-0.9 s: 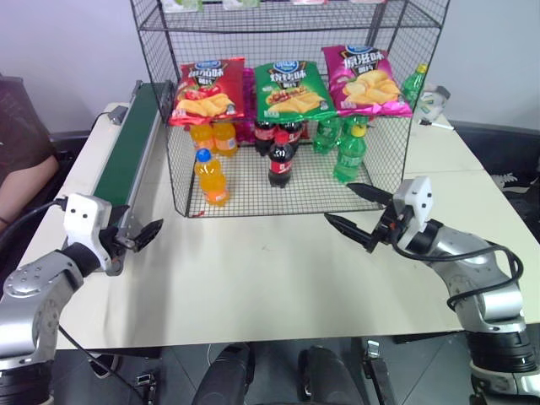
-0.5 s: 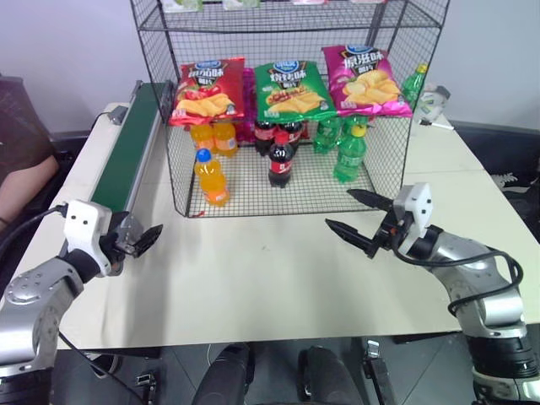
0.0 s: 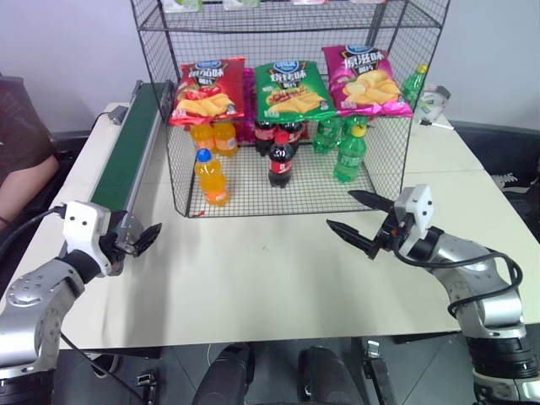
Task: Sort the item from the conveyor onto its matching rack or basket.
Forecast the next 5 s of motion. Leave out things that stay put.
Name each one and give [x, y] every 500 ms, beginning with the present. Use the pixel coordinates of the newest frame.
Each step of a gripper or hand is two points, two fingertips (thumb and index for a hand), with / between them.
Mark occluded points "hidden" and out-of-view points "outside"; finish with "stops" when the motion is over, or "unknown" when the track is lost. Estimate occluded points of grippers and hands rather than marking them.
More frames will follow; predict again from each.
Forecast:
orange soda bottle with blue cap: [212, 178] [212, 178] [212, 178] [148, 135] [127, 91] [129, 80] [127, 92] [119, 107] [111, 123] [102, 141] [90, 163]
left gripper: [127, 211]/[162, 224] [125, 210]/[161, 222] [124, 209]/[160, 221] [123, 207]/[159, 219] [76, 204]/[119, 208] [52, 206]/[98, 204] [54, 208]/[100, 205] [56, 207]/[102, 203] [58, 205]/[103, 203] [61, 201]/[106, 200] [60, 200]/[105, 199]
right gripper: [327, 220]/[348, 192] [326, 215]/[348, 187] [323, 214]/[345, 184] [322, 213]/[344, 184] [318, 214]/[339, 185] [314, 214]/[335, 186] [310, 215]/[331, 188] [301, 217]/[322, 190] [280, 212]/[305, 183] [265, 211]/[292, 182] [262, 215]/[289, 186]
human hand: outside [44, 131]/[57, 111] [167, 158]/[187, 158] [112, 103]/[136, 101] [97, 63]/[116, 60] [95, 53]/[121, 46] [58, 91]/[80, 82] outside outside outside outside

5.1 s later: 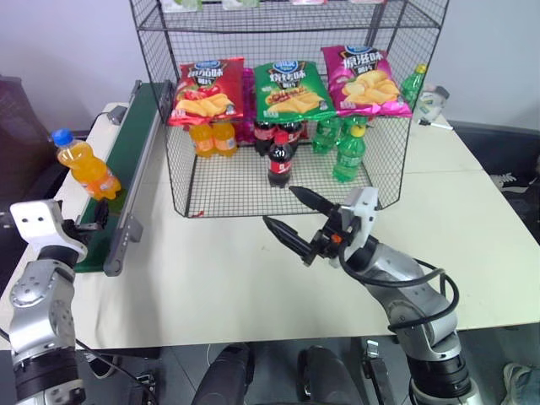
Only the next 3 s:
orange soda bottle with blue cap: [88, 167] [73, 192] [75, 201] [165, 155] [231, 171] [233, 171] [234, 174]
left gripper: [60, 200]/[105, 199] [46, 195]/[94, 192] [51, 189]/[89, 187] [147, 143]/[182, 148] [219, 161]/[245, 164] [220, 160]/[245, 163] [215, 162]/[249, 165]
right gripper: [262, 216]/[289, 186] [262, 217]/[287, 187] [261, 217]/[287, 187] [266, 216]/[291, 187] [262, 217]/[289, 188] [273, 222]/[300, 199] [275, 224]/[303, 201]

